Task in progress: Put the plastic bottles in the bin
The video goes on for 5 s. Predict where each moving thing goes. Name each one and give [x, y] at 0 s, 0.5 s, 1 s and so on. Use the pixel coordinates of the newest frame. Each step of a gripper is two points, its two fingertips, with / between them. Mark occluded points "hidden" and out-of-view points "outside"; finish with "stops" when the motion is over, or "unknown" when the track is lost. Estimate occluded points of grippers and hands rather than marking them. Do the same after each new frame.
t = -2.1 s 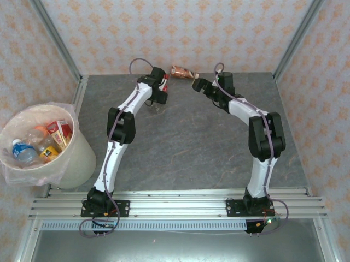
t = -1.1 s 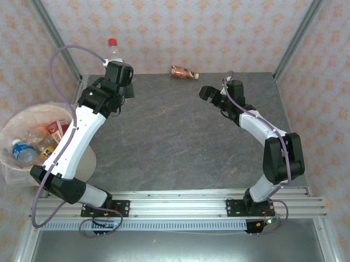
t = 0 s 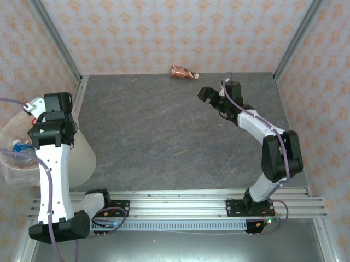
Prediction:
clear Coca-Cola bottle with red cap: [39, 127] hidden hidden hidden [47, 136] stops
robot's left gripper: [37, 133]/[55, 120] [44, 132]/[66, 115] [48, 128]/[69, 110] [48, 128]/[68, 109] [95, 97]/[110, 83] [145, 91]/[160, 81] [162, 88]/[177, 78] [166, 73]/[180, 64] [163, 67]/[174, 58] [162, 76]/[172, 66] [161, 82]/[171, 71]
robot's right gripper: [201, 93]/[214, 101] [200, 94]/[214, 102] [201, 98]/[215, 106] [201, 101]/[215, 108] [202, 98]/[216, 106] [208, 95]/[221, 105] [204, 82]/[214, 93] [201, 67]/[208, 79] [198, 60]/[204, 72] [195, 64]/[201, 75] [183, 66]/[190, 76]

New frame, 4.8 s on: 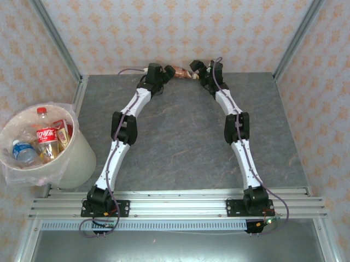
small brown drink bottle: [184, 73] [173, 76] [168, 78] [170, 76] [171, 75] [162, 79] [149, 88] [150, 101] [151, 114] [154, 122] [156, 121]
robot's left gripper: [162, 81]/[171, 70] [157, 82]/[167, 71] [146, 77]/[156, 65] [150, 72]/[160, 61] [153, 74]/[162, 64] [143, 78]/[154, 66] [133, 90]/[146, 80] [140, 107]/[156, 100] [147, 124]/[164, 120] [145, 124]/[162, 119] [143, 123]/[161, 120]
robot's right gripper: [190, 64]/[196, 75] [175, 70]/[182, 78] [170, 71]/[178, 79] [179, 63]/[187, 71] [175, 70]/[183, 78] [164, 76]/[173, 82] [154, 85]/[163, 89] [161, 106]/[171, 109] [146, 138]/[158, 136] [154, 136]/[168, 135] [161, 127]/[175, 127]

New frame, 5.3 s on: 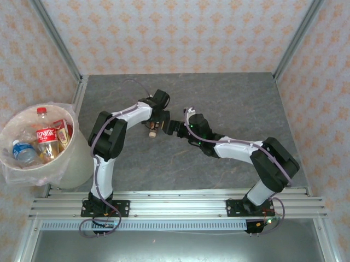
small brown drink bottle: [155, 121] [144, 113] [133, 105] [93, 106] [46, 125] [24, 142] hidden hidden [63, 139] stops
robot's left gripper: [148, 120]/[164, 119] [151, 120]/[162, 120] [134, 99]/[145, 97] [94, 100]/[108, 97] [29, 125]/[44, 116] [13, 152]/[25, 141] [14, 155]/[30, 137] [31, 143]/[48, 121] [56, 130]/[69, 109] [59, 116]/[71, 99] [60, 111]/[69, 98]
robot's right gripper: [164, 123]/[178, 125] [169, 122]/[184, 123] [177, 116]/[193, 117] [186, 116]/[204, 119] [187, 116]/[205, 119] [186, 115]/[204, 118] [184, 116]/[201, 119] [182, 116]/[199, 119] [181, 116]/[199, 119] [183, 115]/[200, 118] [200, 109]/[218, 114]

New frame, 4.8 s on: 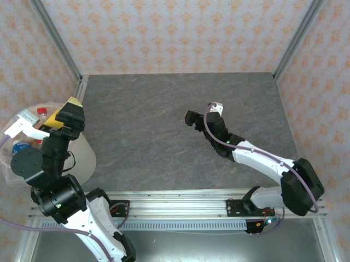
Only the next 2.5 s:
robot's left gripper: [58, 109]/[72, 98] [56, 107]/[66, 93] [106, 85]/[125, 77] [108, 124]/[129, 122] [97, 129]/[117, 125] [102, 125]/[122, 122]
robot's right gripper: [190, 112]/[208, 116] [213, 107]/[231, 115] [225, 111]/[243, 121] [255, 122]/[273, 133] [242, 118]/[259, 124] [237, 121]/[255, 126]

